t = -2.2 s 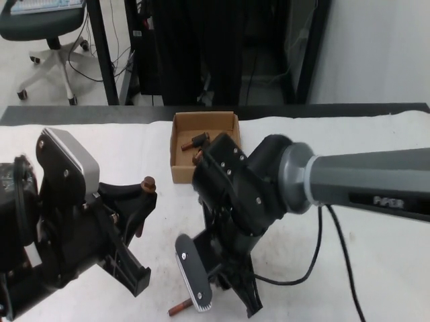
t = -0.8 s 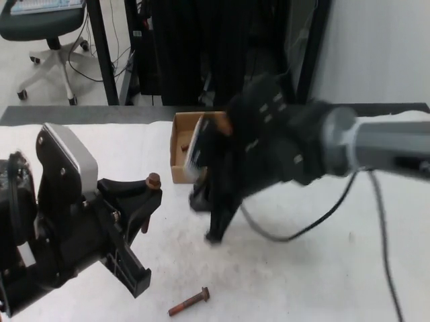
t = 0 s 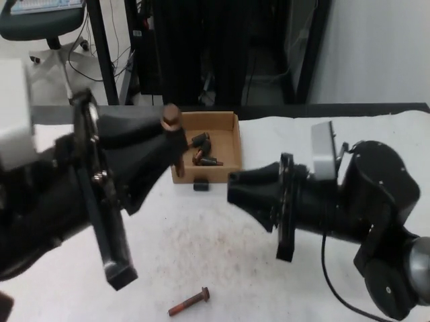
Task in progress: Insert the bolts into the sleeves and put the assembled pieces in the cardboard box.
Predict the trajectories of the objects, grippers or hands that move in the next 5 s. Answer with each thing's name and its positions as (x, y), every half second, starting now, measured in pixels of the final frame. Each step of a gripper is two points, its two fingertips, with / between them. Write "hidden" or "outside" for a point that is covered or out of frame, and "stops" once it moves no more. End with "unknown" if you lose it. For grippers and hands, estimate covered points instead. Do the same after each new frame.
rusty bolt: (175, 138) (196, 169) (202, 160) (202, 155) (202, 150) (201, 158) (202, 170) (209, 186) (216, 178) (222, 132) (229, 87)
black sleeve: (233, 187) (210, 215) (202, 217) (202, 206) (202, 195) (201, 188) (202, 186) (209, 188) (215, 172) (221, 127) (228, 82)
left gripper: (179, 129)/(183, 144) (201, 156)/(203, 169) (208, 146)/(210, 158) (207, 141)/(209, 154) (206, 136)/(208, 149) (206, 145)/(207, 159) (206, 157)/(207, 170) (201, 142)/(208, 161) (190, 138)/(202, 158) (171, 148)/(185, 164) (152, 158)/(167, 170)
right gripper: (232, 179)/(231, 195) (209, 208)/(209, 224) (202, 210)/(201, 226) (201, 199)/(200, 215) (200, 187)/(199, 203) (200, 181)/(198, 196) (202, 179)/(200, 195) (208, 181)/(206, 196) (215, 165)/(213, 178) (222, 122)/(219, 132) (230, 79)/(225, 86)

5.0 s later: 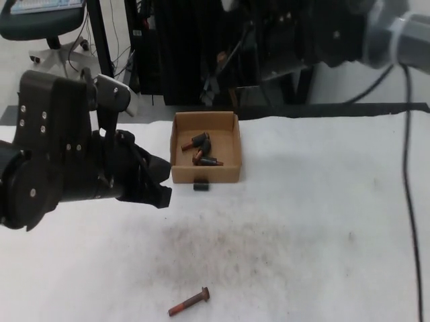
rusty bolt: (229, 87) (218, 113) (219, 124) (224, 137) (227, 150) hidden (224, 151) hidden hidden hidden hidden
black sleeve: (228, 82) (217, 109) (217, 120) (224, 132) (228, 146) hidden hidden hidden hidden hidden hidden
left gripper: (152, 158)/(167, 170) (150, 158)/(165, 169) (150, 159)/(165, 170) (150, 160)/(165, 172) (150, 160)/(165, 172) (160, 180)/(175, 193) (183, 228)/(198, 242) (173, 218)/(187, 232) (153, 193)/(166, 208) (131, 163)/(144, 178) (130, 161)/(141, 179)
right gripper: (230, 79)/(225, 86) (220, 106)/(214, 111) (221, 117)/(213, 121) (226, 119)/(214, 122) (230, 130)/(212, 136) (235, 146)/(218, 161) (237, 142)/(224, 155) (235, 149)/(221, 162) (233, 159)/(214, 172) (224, 165)/(204, 174) (225, 162)/(207, 175)

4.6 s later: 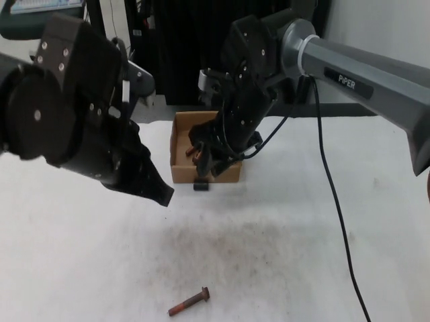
left gripper: (131, 160)/(144, 176) (130, 161)/(140, 180) (131, 160)/(141, 179) (133, 160)/(142, 178) (134, 159)/(143, 176) (134, 159)/(143, 176) (134, 159)/(143, 176) (134, 160)/(143, 178) (133, 157)/(142, 174) (133, 148)/(142, 166) (133, 139)/(141, 157)
right gripper: (222, 166)/(203, 175) (226, 162)/(208, 174) (223, 168)/(204, 180) (220, 175)/(200, 185) (217, 181)/(197, 190) (217, 180)/(196, 187) (214, 184)/(194, 191) (215, 193)/(199, 205) (221, 170)/(204, 180) (216, 170)/(199, 180) (209, 179)/(192, 189)

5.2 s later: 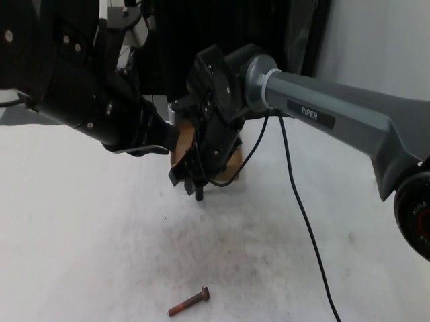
black sleeve: (199, 193) (198, 193) (198, 191) hidden hidden hidden hidden (189, 189) (189, 189) (189, 189) hidden
right gripper: (206, 182)/(189, 193) (209, 186)/(194, 196) (206, 183)/(191, 193) (207, 196)/(192, 205) (207, 200)/(193, 210) (206, 200)/(193, 209) (203, 192)/(190, 199) (199, 183)/(186, 189) (199, 182)/(185, 187) (199, 184)/(186, 189) (200, 193)/(188, 201)

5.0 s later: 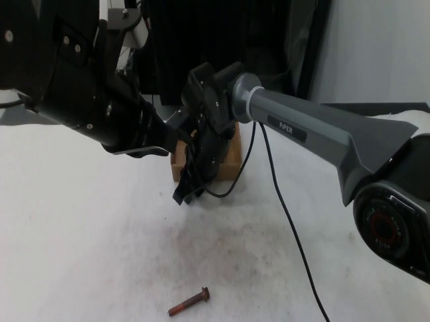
left gripper: (133, 137)/(141, 154) (133, 137)/(141, 154) (132, 144)/(140, 161) (130, 145)/(138, 163) stops
right gripper: (200, 193)/(188, 201) (202, 195)/(194, 201) (223, 177)/(217, 184) (245, 198)/(239, 204) (262, 217)/(255, 223) (258, 231)/(251, 237) (261, 234)/(247, 242) (262, 242)/(247, 252) (264, 245)/(249, 254) stops

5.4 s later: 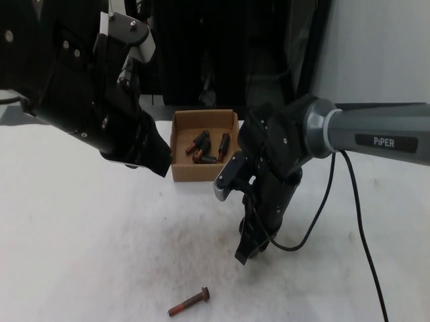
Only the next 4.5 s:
black sleeve: hidden hidden (279, 172) (326, 113) (327, 118) stops
left gripper: (129, 146)/(136, 164) (129, 146)/(136, 164) (139, 170)/(149, 188) (183, 283)/(192, 306) (184, 291)/(193, 313) (184, 292)/(193, 312) (184, 293)/(193, 311) (186, 293)/(193, 307) (188, 293)/(193, 304) (189, 293)/(193, 301)
right gripper: (263, 248)/(249, 254) (259, 249)/(253, 254) (283, 168)/(276, 172) (327, 108)/(321, 112) (329, 112)/(322, 117) stops

